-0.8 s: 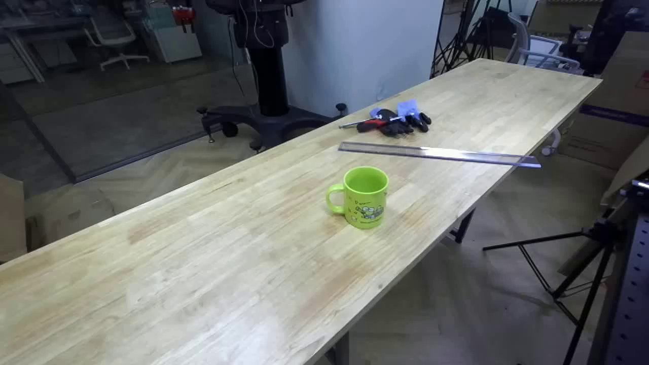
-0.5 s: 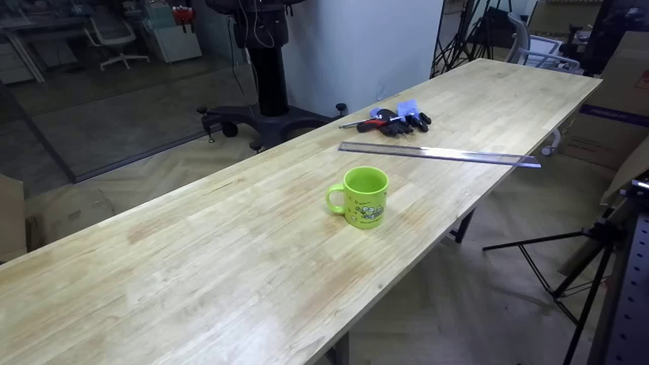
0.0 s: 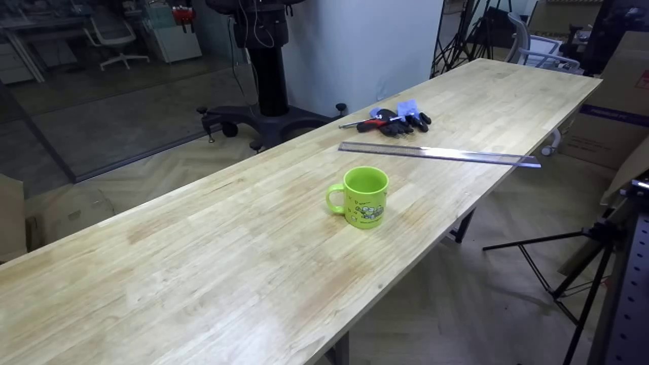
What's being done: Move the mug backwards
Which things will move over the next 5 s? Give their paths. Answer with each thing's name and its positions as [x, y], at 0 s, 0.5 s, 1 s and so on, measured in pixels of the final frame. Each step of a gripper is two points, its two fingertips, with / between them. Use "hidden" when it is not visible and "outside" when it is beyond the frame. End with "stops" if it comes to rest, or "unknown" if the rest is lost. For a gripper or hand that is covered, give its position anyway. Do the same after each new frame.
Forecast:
black two-finger gripper: outside outside outside outside [369, 81]/[409, 75] [349, 122]/[388, 101] [338, 170]/[380, 145] [343, 191]/[378, 163] [350, 200]/[376, 171] [353, 205]/[373, 180] [355, 208]/[369, 188]

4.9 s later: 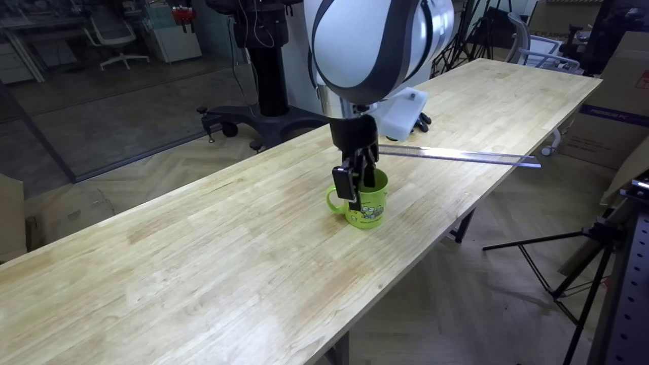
green cartoon mug: [361, 198] [363, 198] [366, 197] [377, 186] [383, 155] [368, 137] [353, 131] [339, 143] [324, 156] stops
black two-finger gripper: [355, 209]/[370, 187] [356, 206]/[365, 193] [358, 201]/[362, 196] [364, 188]/[369, 184] [371, 157]/[376, 153] [356, 139]/[361, 135] [341, 132]/[347, 129] [326, 144]/[333, 140] [311, 155]/[320, 150] [298, 153]/[319, 144] [283, 145]/[317, 131]

